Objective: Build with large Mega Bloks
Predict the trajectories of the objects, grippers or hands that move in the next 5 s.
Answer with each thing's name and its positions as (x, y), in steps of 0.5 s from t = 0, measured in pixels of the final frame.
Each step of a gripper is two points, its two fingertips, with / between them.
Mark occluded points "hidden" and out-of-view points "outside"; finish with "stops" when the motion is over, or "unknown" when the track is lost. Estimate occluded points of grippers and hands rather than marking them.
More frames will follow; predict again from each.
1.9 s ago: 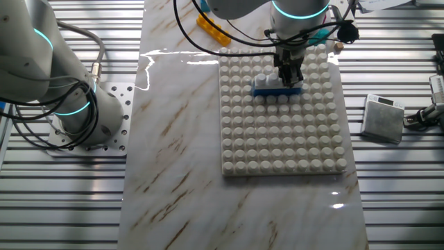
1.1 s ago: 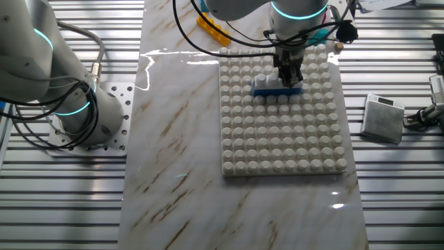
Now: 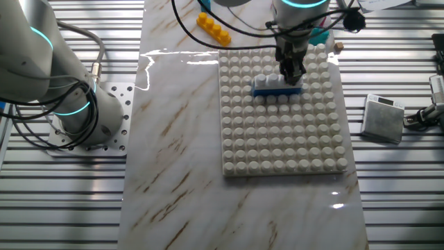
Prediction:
gripper: (283, 68)/(287, 80) (284, 70)/(286, 74) (286, 76)/(286, 76) (286, 77)/(286, 77) (284, 77)/(284, 77) (273, 76)/(273, 76) (271, 76)/(271, 76) (270, 76)/(270, 76) (277, 70)/(277, 70) (288, 71)/(288, 71) (289, 70)/(289, 70)

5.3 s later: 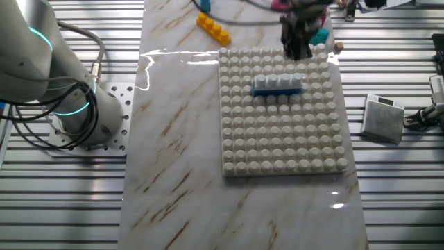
gripper: (287, 56)/(287, 56) (283, 28)/(283, 28) (281, 26)/(281, 26) (282, 26)/(282, 26) (287, 21)/(287, 21) (289, 11)/(289, 11) (285, 11)/(285, 11) (286, 11)/(286, 11) (286, 8)/(286, 8) outside outside

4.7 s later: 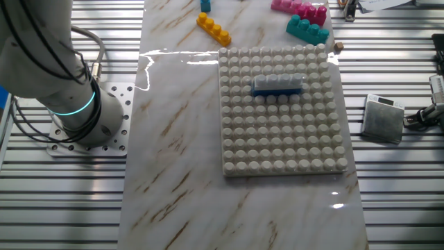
long pink block: (291, 8) (291, 8) (291, 8) (291, 8) (291, 8) (291, 8) (291, 8) (292, 6) (289, 4) (285, 2) (283, 0)
gripper: outside outside outside/(290, 4) outside/(287, 7) outside/(285, 11) outside/(286, 10) (287, 2)/(287, 8) (287, 0)/(287, 6) outside outside outside

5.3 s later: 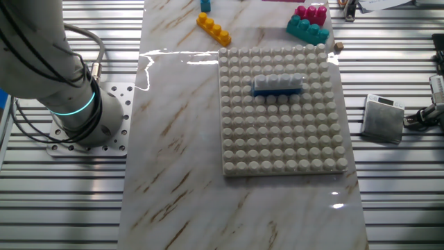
long pink block: (283, 0) (286, 0) (291, 15) (291, 19) (293, 24) (289, 47) (282, 61) (279, 65) (283, 67) stops
gripper: outside outside/(281, 5) (284, 15)/(286, 22) (285, 14)/(287, 21) (287, 20)/(288, 27) (279, 46)/(281, 53) (271, 61)/(274, 68) (273, 59)/(275, 66) (275, 60)/(277, 67) (277, 63)/(279, 70) (276, 65)/(279, 72)

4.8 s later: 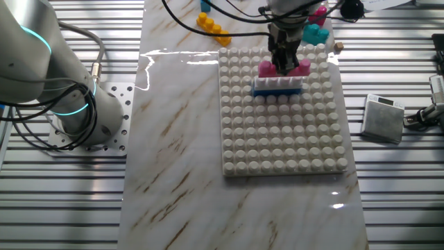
long pink block: (284, 69) (284, 71) (284, 73) (283, 74) (283, 74) (282, 76) stops
gripper: (276, 63)/(279, 70) (276, 65)/(278, 73) (276, 67)/(278, 74) (275, 67)/(278, 75) (275, 68)/(277, 76) (275, 70)/(277, 77) (274, 71)/(277, 78) stops

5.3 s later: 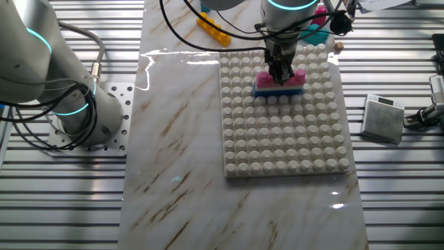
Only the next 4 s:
gripper: (274, 73)/(276, 81) (274, 73)/(276, 81) (274, 73)/(276, 80) (274, 73)/(276, 80) (274, 74)/(276, 81) (275, 72)/(278, 79) (274, 72)/(277, 79) (273, 68)/(279, 81) (276, 61)/(281, 76)

